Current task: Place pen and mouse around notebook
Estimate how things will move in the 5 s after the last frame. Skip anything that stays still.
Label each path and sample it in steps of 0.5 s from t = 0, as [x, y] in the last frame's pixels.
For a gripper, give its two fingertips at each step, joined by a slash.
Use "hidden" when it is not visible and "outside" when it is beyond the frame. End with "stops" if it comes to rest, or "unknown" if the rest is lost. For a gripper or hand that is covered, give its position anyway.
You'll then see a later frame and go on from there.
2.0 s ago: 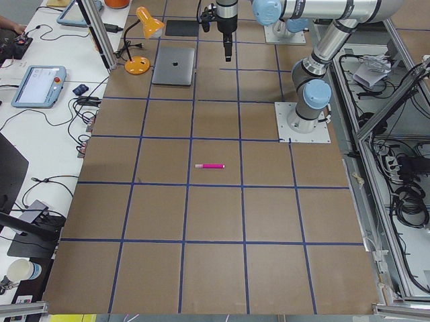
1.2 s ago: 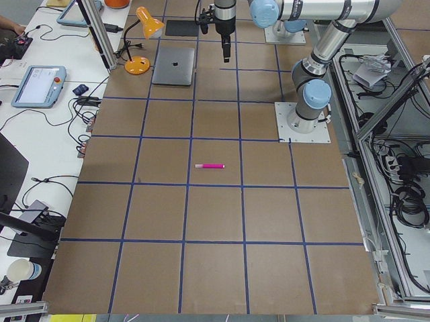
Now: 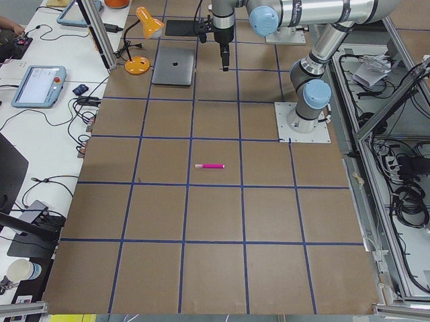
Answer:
white computer mouse: [216, 7] [216, 7] [216, 7] [215, 7] [210, 5] [204, 4] [198, 8] [191, 16] [184, 24] stops
right gripper: [226, 71]/[226, 66] [226, 92]/[226, 87] [227, 113]/[227, 108] [226, 133]/[226, 127] [221, 148]/[221, 142] [217, 163]/[217, 157] [215, 169]/[215, 163] [215, 169]/[215, 164] [214, 168]/[214, 164] [213, 166]/[213, 162] [212, 164]/[212, 160]
left gripper: outside outside outside [213, 10]/[213, 4] [208, 9]/[208, 3] [202, 8]/[202, 2] [195, 12]/[195, 6] [188, 20]/[188, 14] [180, 28]/[180, 21] outside outside

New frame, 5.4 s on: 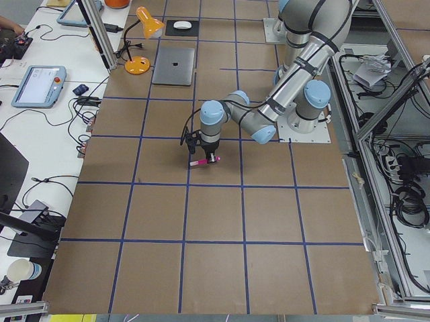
pink pen: [205, 161] [193, 133] [195, 103] [202, 84] [205, 77] [208, 70] stops
right gripper: [212, 162]/[210, 158] [200, 132]/[197, 129] [200, 102]/[196, 99] [206, 81]/[202, 80] [209, 74]/[205, 73] [211, 67]/[207, 66] [212, 65]/[207, 63] [213, 63]/[206, 61] [214, 63]/[205, 60] [208, 68]/[202, 65] [203, 73]/[199, 69]

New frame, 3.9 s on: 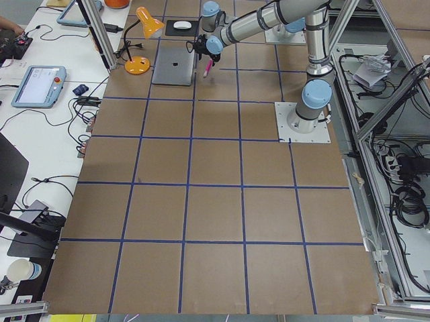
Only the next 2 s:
right gripper: [214, 62]/[205, 60] [209, 67]/[202, 64] [203, 73]/[199, 69] [203, 73]/[200, 69] [212, 65]/[210, 60]

